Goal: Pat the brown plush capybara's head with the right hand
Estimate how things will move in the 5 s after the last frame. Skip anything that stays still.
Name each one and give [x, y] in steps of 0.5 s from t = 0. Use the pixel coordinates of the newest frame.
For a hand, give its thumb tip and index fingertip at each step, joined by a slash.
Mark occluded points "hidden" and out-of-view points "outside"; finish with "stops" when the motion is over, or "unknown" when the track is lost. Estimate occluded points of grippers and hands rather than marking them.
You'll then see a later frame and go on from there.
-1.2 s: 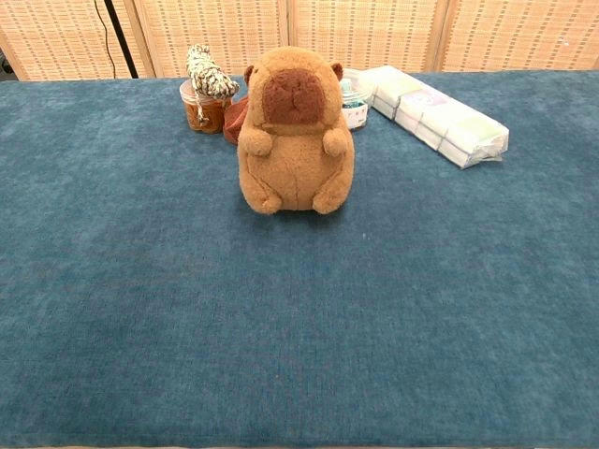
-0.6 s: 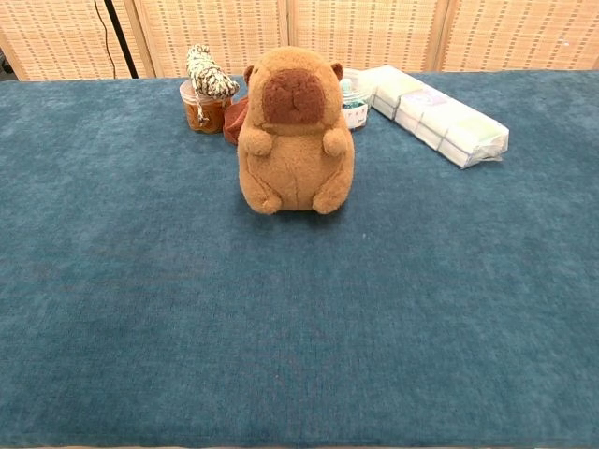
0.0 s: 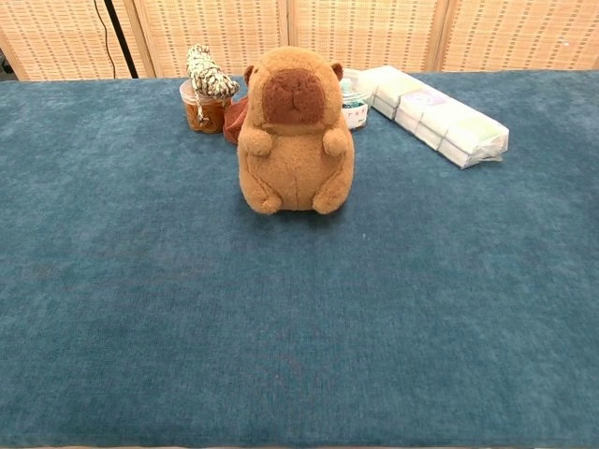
right robot hand: outside outside outside outside [252, 22]/[301, 4] [231, 51]/[282, 24] [216, 69]/[270, 41] [217, 85]/[267, 49] [227, 96]/[276, 57] [205, 53]/[258, 12] outside

